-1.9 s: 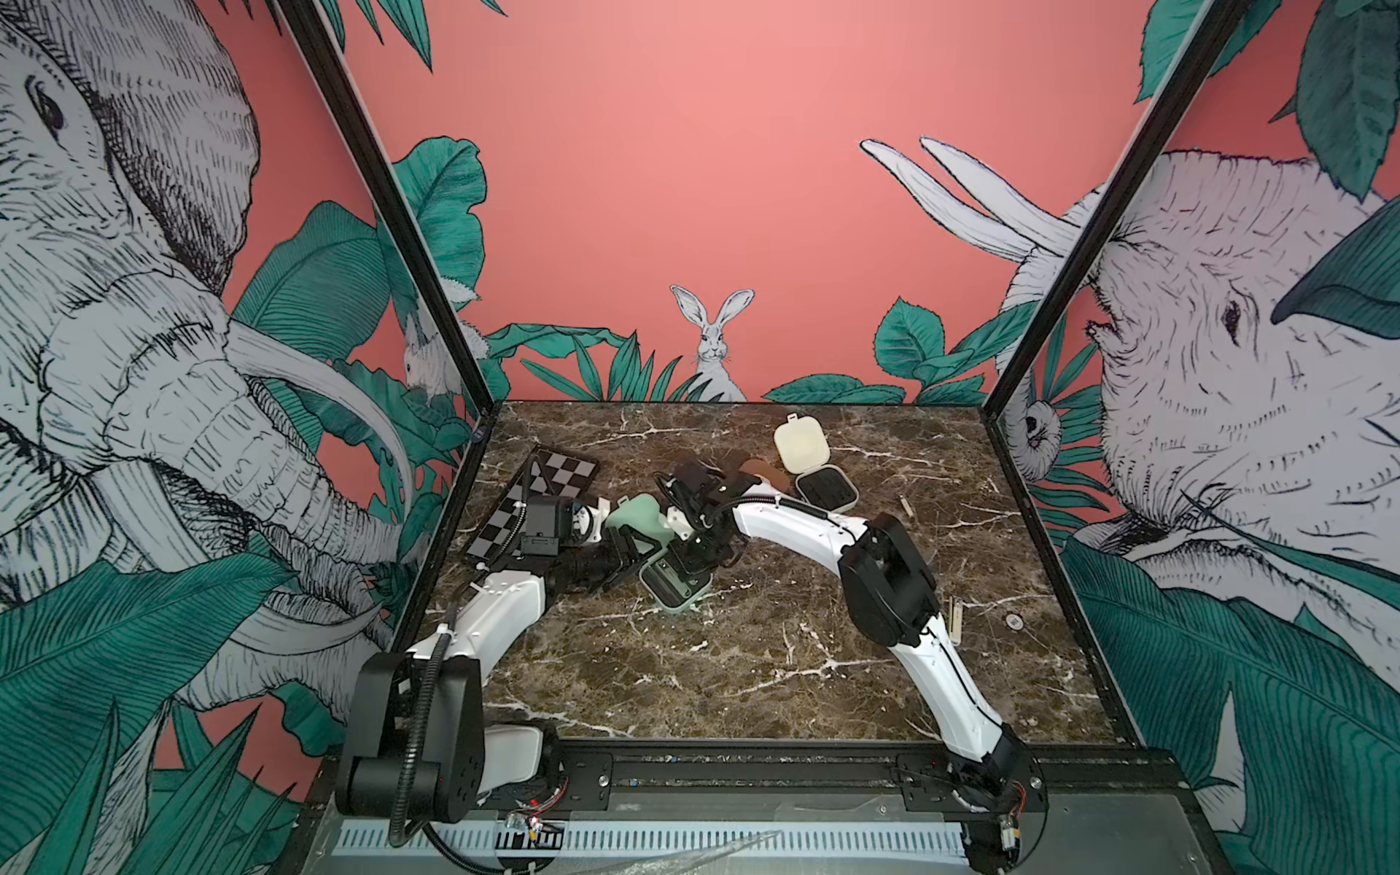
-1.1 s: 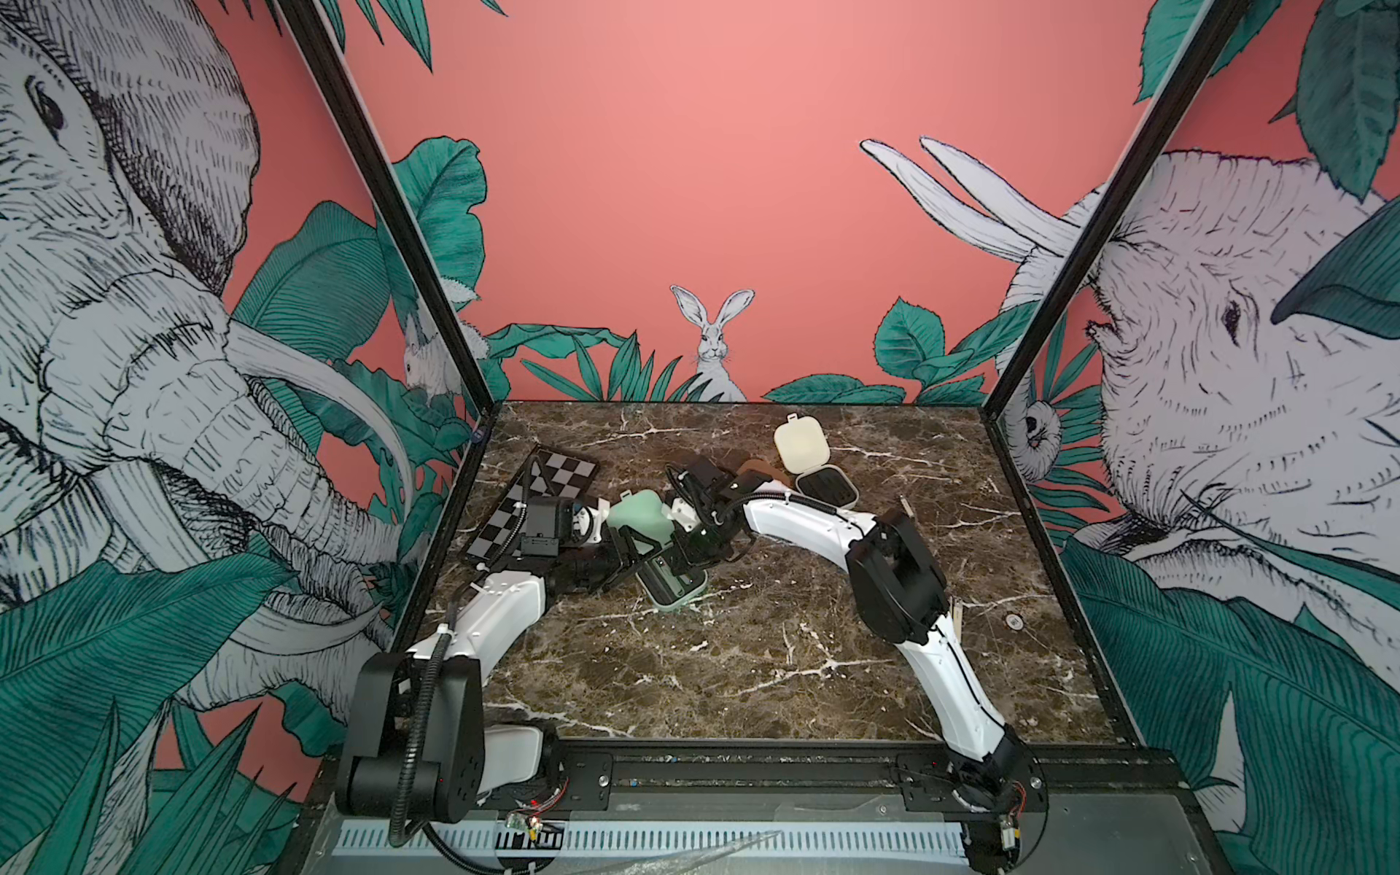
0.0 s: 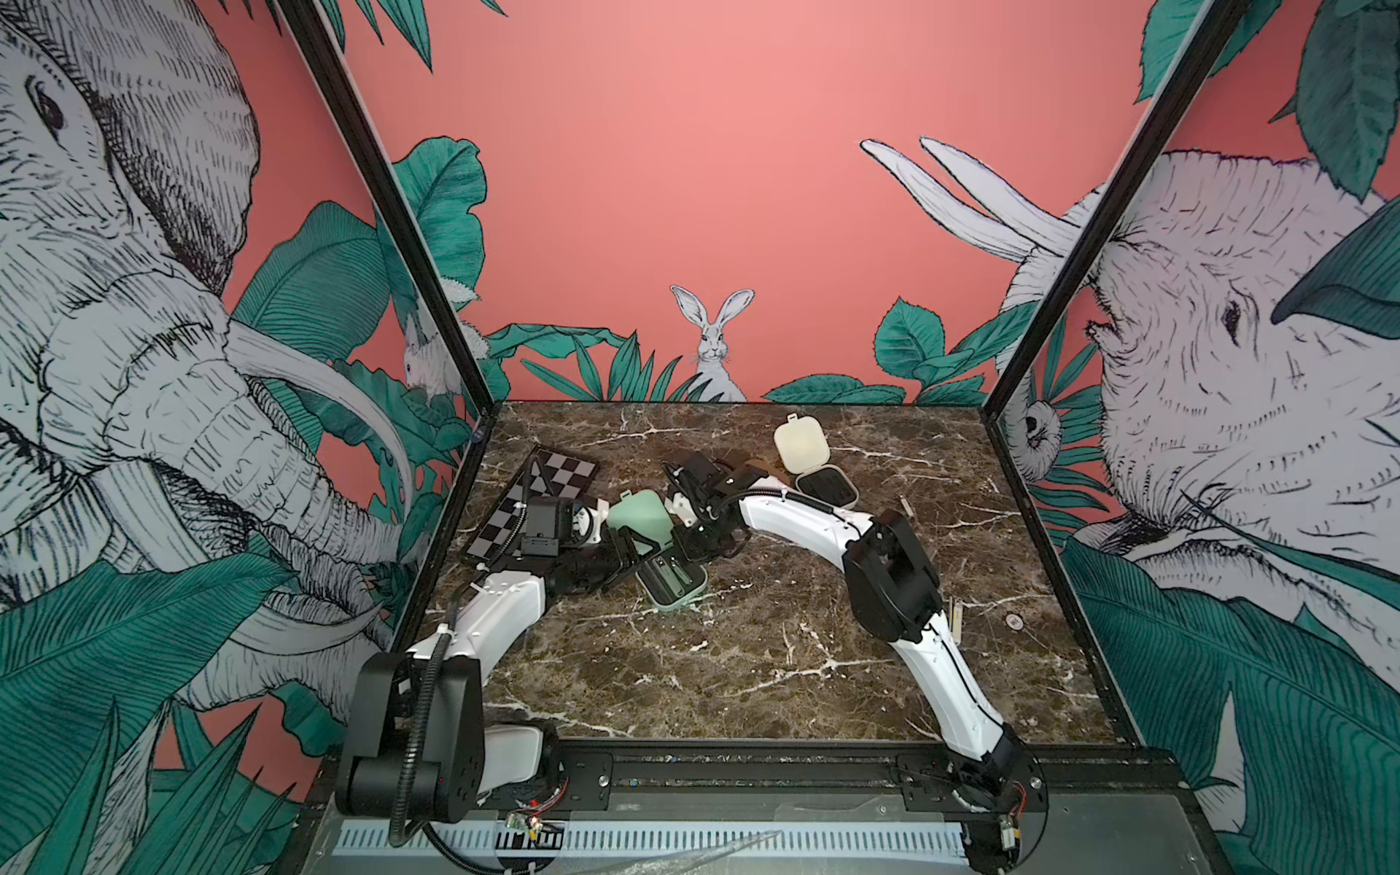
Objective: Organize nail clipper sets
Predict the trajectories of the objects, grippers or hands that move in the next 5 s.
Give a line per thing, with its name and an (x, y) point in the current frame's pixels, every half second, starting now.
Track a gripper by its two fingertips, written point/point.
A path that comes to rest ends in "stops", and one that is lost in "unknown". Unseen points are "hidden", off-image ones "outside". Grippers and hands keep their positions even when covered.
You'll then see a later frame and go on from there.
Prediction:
mint green manicure case: (656, 549) (656, 549) (661, 549) (676, 562) (689, 568) (691, 569) (691, 569) (691, 569) (691, 569) (704, 564) (704, 564)
right gripper: (685, 556)/(696, 562) (680, 562)/(691, 569) (687, 562)/(698, 569) (699, 570)/(710, 577) (709, 577)/(720, 583) (713, 583)/(725, 589) (704, 597)/(718, 604) (707, 599)/(720, 606) (709, 599)/(722, 606) (717, 597)/(731, 604) (763, 628)/(774, 637)

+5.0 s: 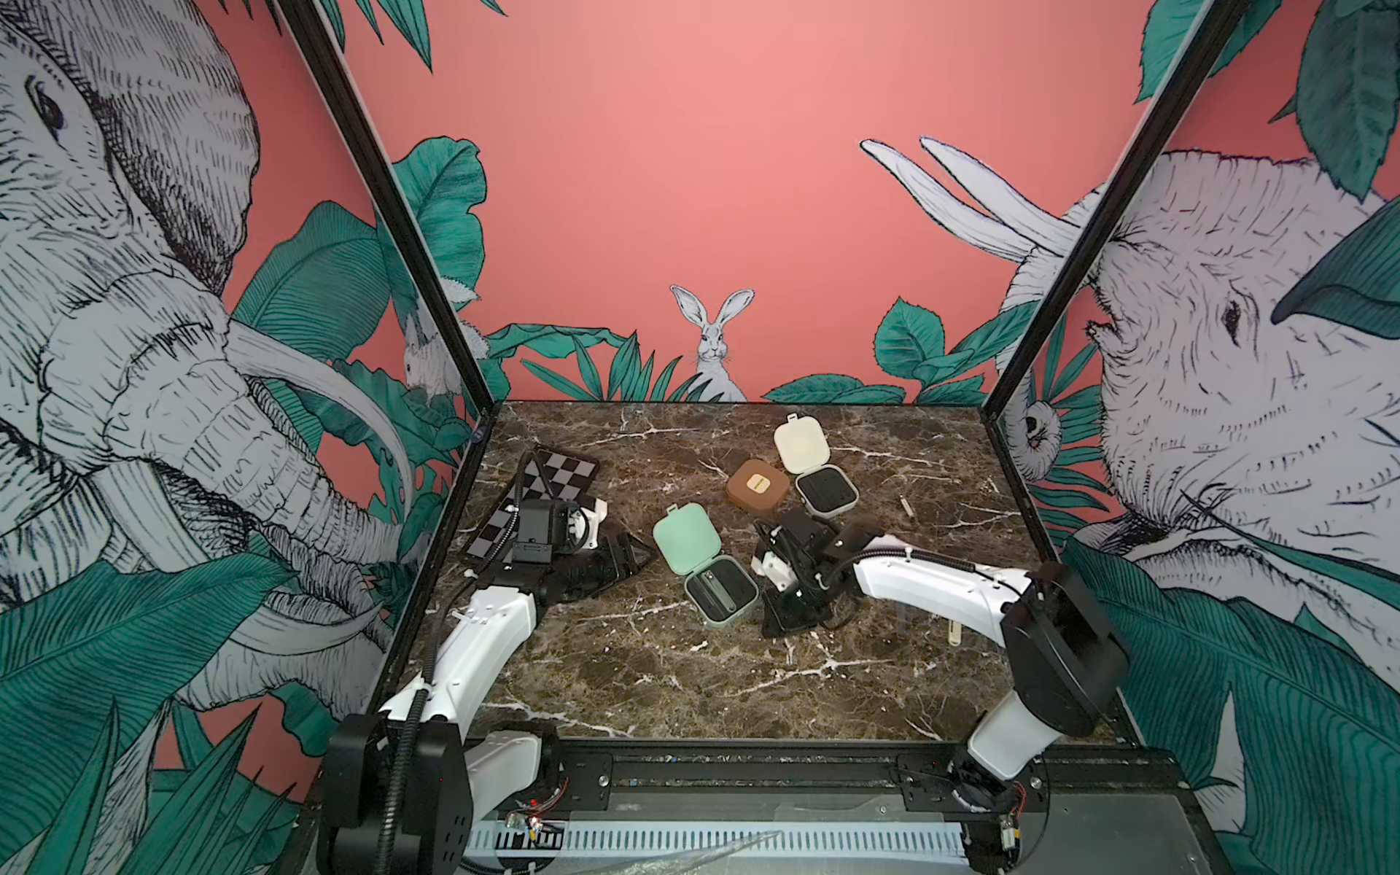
left gripper: (650, 560)/(641, 542) (672, 566)/(663, 550) (681, 567)/(673, 553) (673, 571)/(664, 556) (660, 581)/(651, 566) (668, 573)/(665, 556) (689, 549)/(698, 527) (709, 580)/(705, 562) (729, 605)/(724, 588) (719, 637)/(716, 617) (708, 649)/(705, 629)
right gripper: (763, 628)/(774, 637) (746, 651)/(757, 660) (749, 652)/(760, 661) (741, 651)/(754, 657) (728, 672)/(742, 678) (739, 644)/(751, 651) (761, 584)/(772, 593) (767, 564)/(776, 571) (764, 574)/(773, 582) (751, 591)/(762, 600) (747, 605)/(758, 613)

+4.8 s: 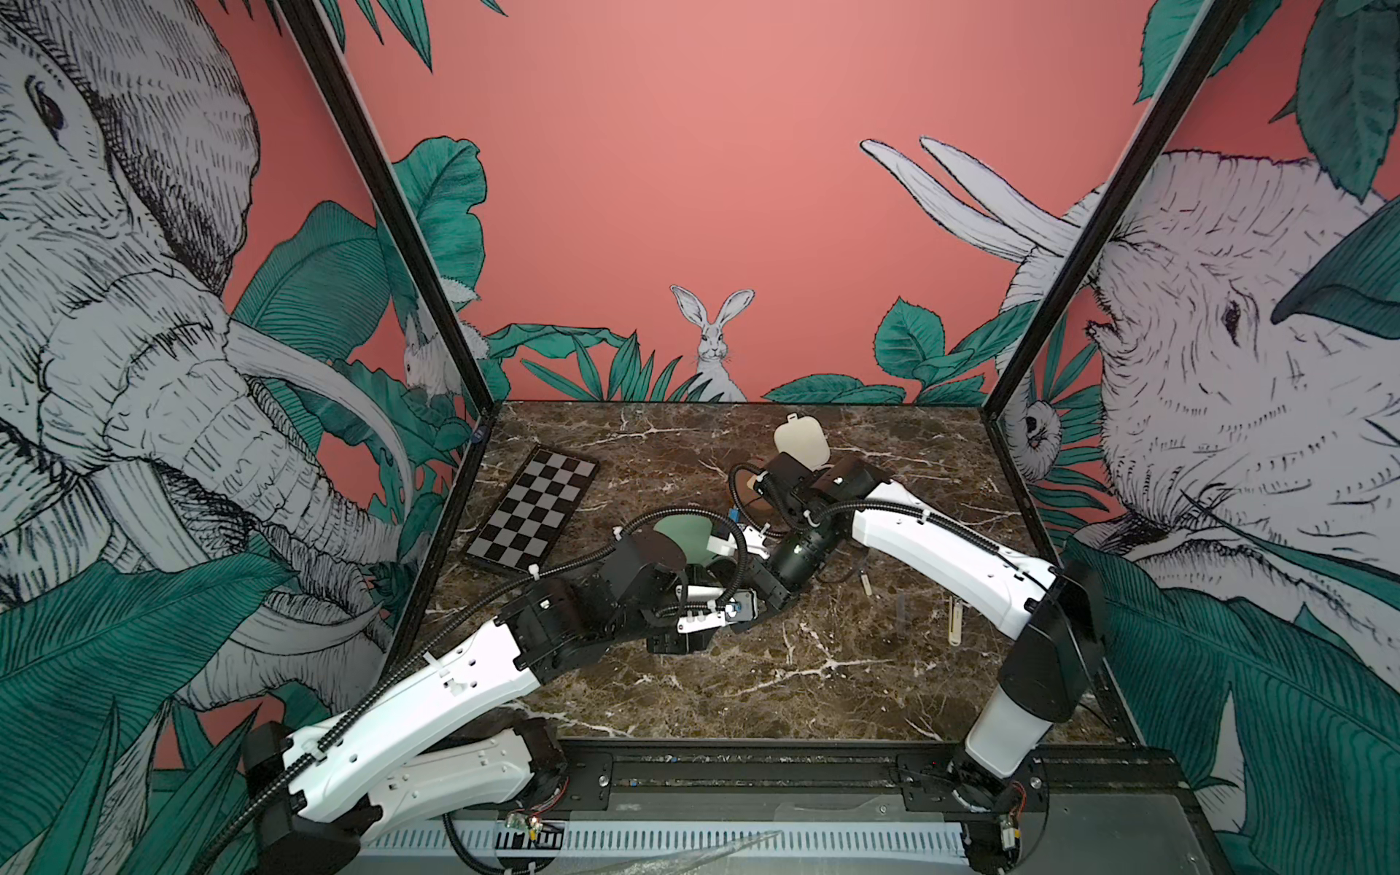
left gripper: (711, 643)/(709, 623) (703, 657)/(701, 637) (696, 669)/(692, 650) (715, 646)/(722, 623) (736, 614)/(753, 586) (733, 600)/(748, 567) (731, 586)/(744, 549) (732, 585)/(744, 548) (728, 582)/(741, 546) (675, 559)/(681, 529) (634, 541)/(631, 519)
right gripper: (746, 602)/(757, 610) (749, 610)/(760, 617) (750, 615)/(761, 621) (768, 576)/(775, 587) (775, 533)/(780, 549) (750, 520)/(755, 538) (724, 507)/(731, 527) (728, 515)/(734, 535) (737, 511)/(743, 530) (736, 525)/(745, 538) (721, 564)/(732, 573)

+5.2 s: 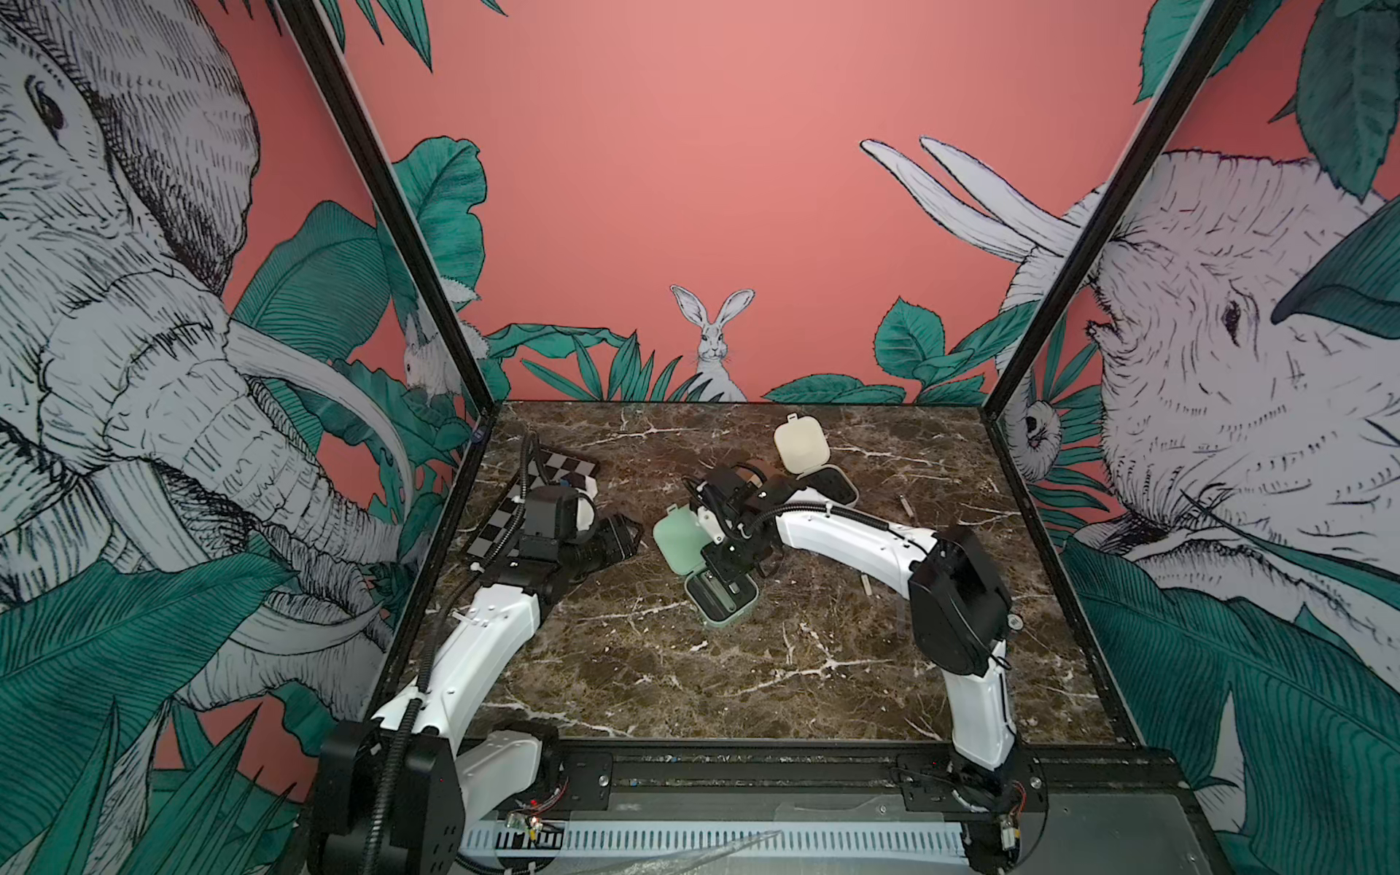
left gripper: (639, 542)/(634, 523) (639, 549)/(634, 529) (639, 549)/(634, 529) (639, 549)/(634, 529) (639, 549)/(634, 529) (639, 549)/(634, 529) (639, 549)/(634, 529) (639, 549)/(634, 529) (642, 549)/(637, 530) (650, 550)/(645, 530) (666, 548)/(669, 526)
right gripper: (717, 571)/(728, 580) (720, 575)/(731, 584) (720, 575)/(731, 584) (718, 575)/(729, 584) (717, 575)/(728, 584) (717, 573)/(728, 582) (713, 565)/(724, 574) (713, 570)/(724, 579) (714, 570)/(725, 579) (721, 561)/(732, 570) (738, 543)/(751, 549)

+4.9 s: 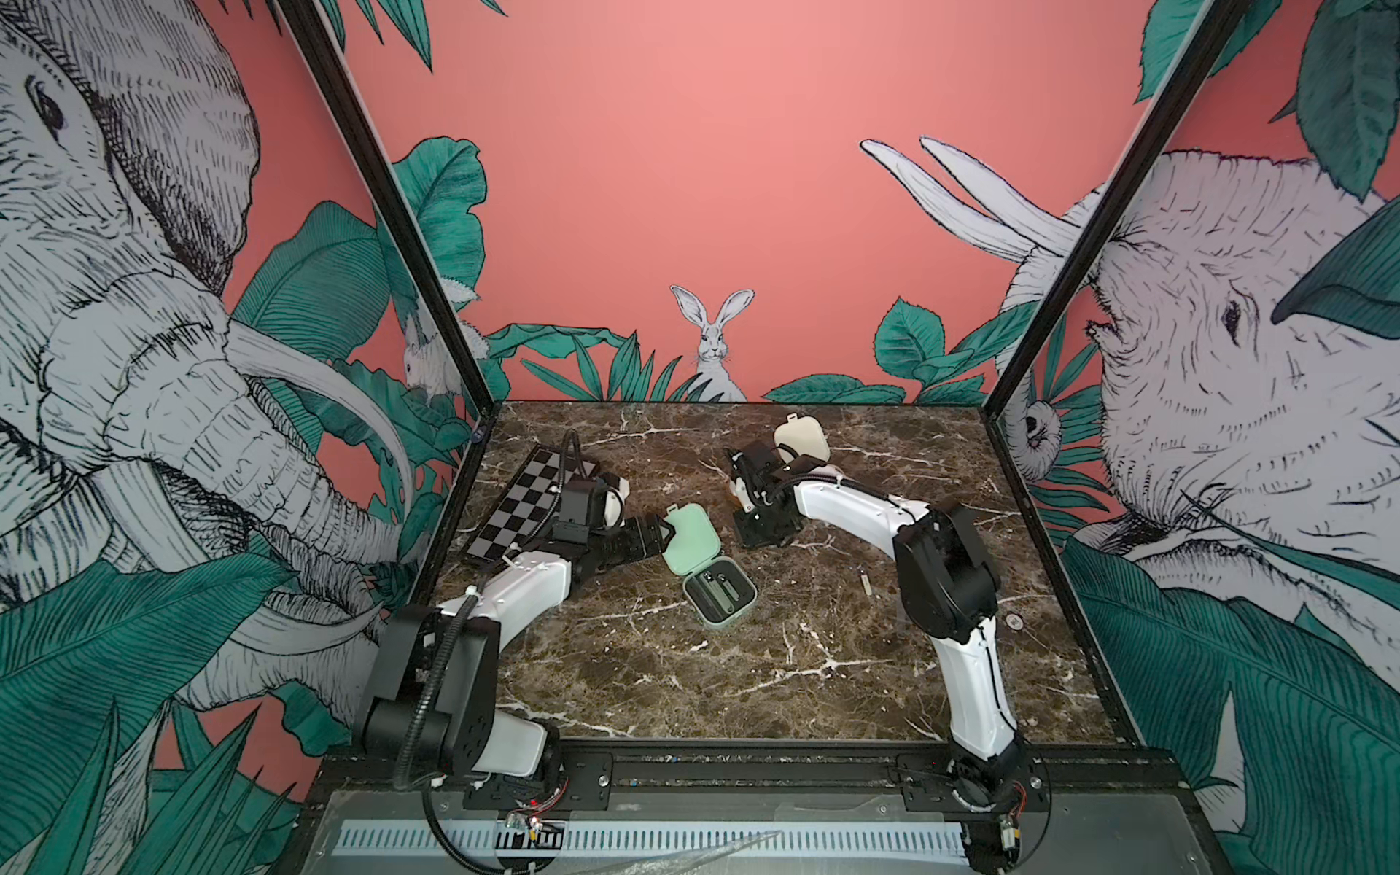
left gripper: (667, 545)/(669, 523) (663, 562)/(667, 540) (653, 578)/(654, 556) (643, 589)/(638, 565) stops
right gripper: (742, 540)/(755, 547) (724, 553)/(738, 560) (705, 547)/(718, 553) (685, 524)/(698, 531) (677, 497)/(690, 505) (676, 481)/(689, 490) (672, 488)/(685, 497) (676, 497)/(689, 503) (700, 518)/(715, 525) (770, 564)/(783, 573) (752, 556)/(765, 565)

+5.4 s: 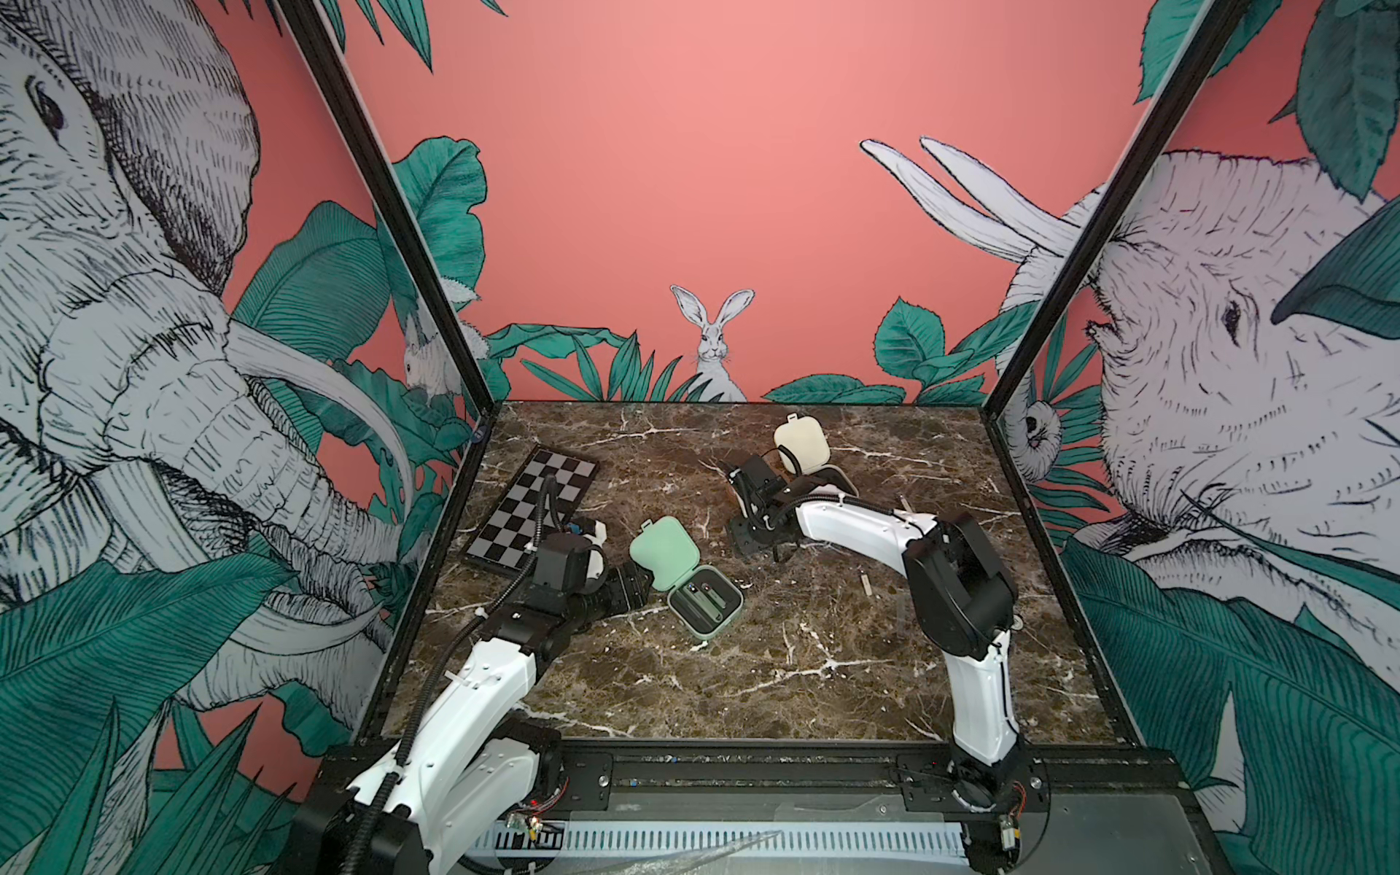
left gripper: (647, 595)/(647, 571) (647, 595)/(647, 571) (647, 595)/(647, 571) (650, 597)/(650, 573) (656, 599)/(661, 575) (663, 597)/(667, 571) (665, 595)/(669, 569) (664, 595)/(668, 569) (663, 595)/(667, 569) (666, 588)/(672, 563) (676, 569)/(685, 545)
right gripper: (737, 549)/(750, 558) (728, 545)/(742, 551) (742, 556)/(755, 562) (755, 562)/(768, 571) (750, 575)/(761, 586) (757, 588)/(768, 599) (752, 577)/(763, 588) (745, 581)/(756, 591) (738, 585)/(749, 594) (735, 587)/(748, 596) (742, 577)/(752, 586)

